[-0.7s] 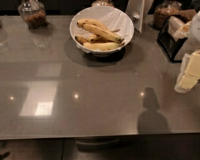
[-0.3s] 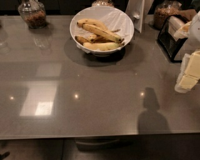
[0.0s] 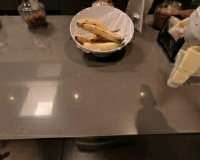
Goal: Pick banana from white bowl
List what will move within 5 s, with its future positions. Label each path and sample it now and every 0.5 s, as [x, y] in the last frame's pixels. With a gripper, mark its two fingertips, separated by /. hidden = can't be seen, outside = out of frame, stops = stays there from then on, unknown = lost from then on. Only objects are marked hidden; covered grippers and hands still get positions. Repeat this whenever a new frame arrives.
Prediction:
robot gripper: [172, 85]/[170, 32] [149, 65]/[154, 18] [135, 53]/[145, 10] [127, 46]/[139, 5] [118, 42]/[130, 2] [110, 40]/[122, 4] [104, 38]/[113, 11] [101, 37]/[107, 18] [98, 39]/[105, 21] [99, 38]/[104, 23] [101, 38]/[105, 26]

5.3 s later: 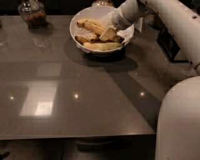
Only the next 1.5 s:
long spotted yellow banana: [103, 32] [105, 32] [105, 28] [105, 25]
robot gripper: [102, 39]/[106, 28] [104, 38]/[107, 30] [104, 35]/[107, 26] [103, 32]/[107, 22]

